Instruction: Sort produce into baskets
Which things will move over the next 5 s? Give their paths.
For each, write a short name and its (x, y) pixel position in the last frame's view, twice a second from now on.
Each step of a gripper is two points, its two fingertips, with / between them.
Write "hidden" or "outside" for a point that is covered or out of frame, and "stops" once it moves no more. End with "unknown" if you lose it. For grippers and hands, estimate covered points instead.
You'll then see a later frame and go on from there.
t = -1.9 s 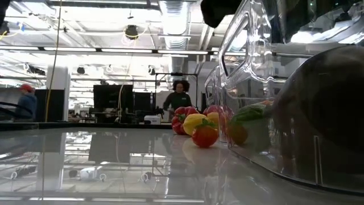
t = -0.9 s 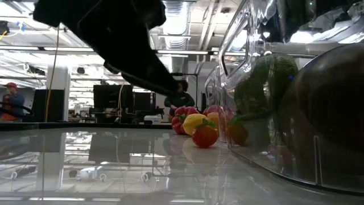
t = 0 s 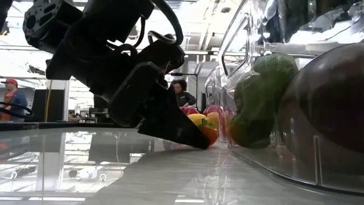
small red fruit with green leaves: (205, 135) (224, 84) (243, 33) (241, 62) (235, 95) stops
red bell pepper: (186, 120) (186, 120) (186, 120) (186, 120) (186, 120) (186, 120) (186, 120) (185, 120) (192, 79) (205, 58) (222, 66)
robot's left gripper: (202, 142)/(207, 147) (184, 108)/(184, 107) (212, 29)/(213, 19) (242, 30)/(247, 9) (201, 10)/(200, 0) (172, 61)/(173, 58) (175, 100)/(183, 99) (183, 115)/(195, 120) (183, 106)/(191, 108) (203, 46)/(205, 36) (209, 46)/(212, 35)
robot's right gripper: (249, 36)/(251, 45) (249, 37)/(251, 46) (249, 36)/(251, 45) (251, 40)/(253, 48) (281, 81)/(285, 82) (250, 77)/(253, 81) (227, 60)/(231, 65) (227, 60)/(231, 65) (227, 60)/(232, 65) (228, 53)/(233, 57) (229, 55)/(233, 60)

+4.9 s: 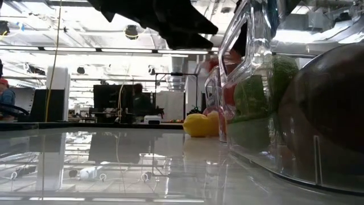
yellow lemon: (197, 125) (197, 125) (197, 125) (197, 125) (196, 111) (199, 66) (223, 30) (262, 39) (286, 55) stops
robot's left gripper: (212, 45)/(216, 33) (191, 75)/(193, 71) (189, 105)/(198, 103) (191, 126)/(200, 127) (194, 123)/(200, 124) (190, 56)/(193, 52) (240, 33)/(239, 20) (254, 34)/(254, 12) outside outside outside
robot's right gripper: (229, 56)/(234, 60) (228, 55)/(233, 59) (223, 50)/(228, 55) (225, 57)/(230, 62) (224, 55)/(229, 60) (227, 58)/(232, 61) (227, 46)/(233, 51) (247, 71)/(251, 75) (299, 96)/(296, 98) (304, 114)/(307, 120) (298, 121)/(298, 127)

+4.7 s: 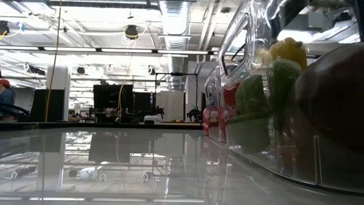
clear plastic basket: (245, 102) (245, 102) (245, 102) (245, 102) (245, 102) (245, 102) (245, 102) (245, 102) (243, 103) (237, 103) (230, 104)
robot's right gripper: (299, 116)/(301, 122) (297, 123)/(295, 128) (266, 103)/(268, 104) (254, 124)/(254, 123) (255, 128)/(254, 126) (263, 105)/(262, 104) (263, 37)/(260, 45) (314, 49)/(307, 56) (358, 85)/(348, 86) (355, 118)/(343, 116) (343, 126)/(333, 122)

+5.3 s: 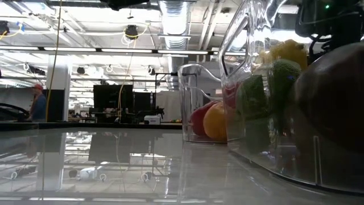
clear plastic basket: (226, 104) (224, 104) (216, 104) (218, 98) (219, 106) (217, 106) (212, 106) stops
orange fruit: (224, 121) (222, 121) (214, 119) (213, 114) (214, 120) (213, 120) (209, 120) stops
dark red oblong produce: (208, 120) (207, 120) (200, 119) (202, 115) (203, 120) stops
robot's left gripper: outside outside outside outside outside outside outside outside outside (149, 6)/outside (158, 60)/(160, 55)
robot's right gripper: (338, 126)/(330, 122) (335, 124)/(329, 121) (333, 136)/(326, 128) (329, 139)/(325, 133) (327, 136)/(326, 135) (325, 127)/(325, 127) (324, 100)/(324, 100) (312, 50)/(312, 50) (288, 44)/(283, 48) (249, 61)/(251, 64) (273, 97)/(275, 101)

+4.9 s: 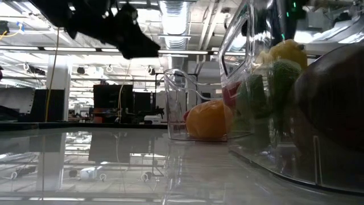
red tomato: hidden hidden hidden hidden hidden hidden (209, 109) (218, 84) (229, 86) (232, 98) (230, 99)
robot's left gripper: (158, 54)/(160, 48) (163, 77)/(165, 72) (163, 78)/(165, 73) (162, 78)/(164, 74) (160, 80)/(162, 76) (160, 80)/(162, 74) (160, 80)/(162, 74) (160, 80)/(162, 74) (159, 82)/(161, 76) (164, 92)/(162, 90) (178, 105)/(174, 110)
robot's right gripper: (267, 90)/(269, 94) (267, 108)/(270, 117) (242, 110)/(245, 121) (216, 112)/(220, 123) (205, 113)/(206, 117) (206, 120)/(206, 121) (206, 114)/(206, 115) (219, 79)/(217, 85) (235, 53)/(230, 72) (238, 51)/(233, 69) (241, 38)/(238, 57)

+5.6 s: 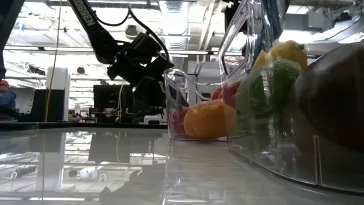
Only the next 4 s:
red bell pepper: (188, 120) (189, 120) (191, 110) (198, 64) (200, 72) (201, 80) (203, 87) stops
robot's left gripper: (188, 105)/(180, 109) (192, 121)/(184, 125) (187, 114)/(182, 117) (198, 69)/(193, 71) (201, 44)/(195, 43) (163, 43)/(159, 39) (135, 46)/(133, 40) (116, 58)/(111, 52) (99, 42)/(87, 34)
robot's right gripper: (249, 61)/(246, 78) (249, 57)/(243, 74) (256, 53)/(251, 67) (263, 49)/(259, 60) (266, 46)/(261, 58) (280, 42)/(279, 51) (285, 42)/(283, 56) (287, 44)/(284, 57) (286, 46)/(286, 61)

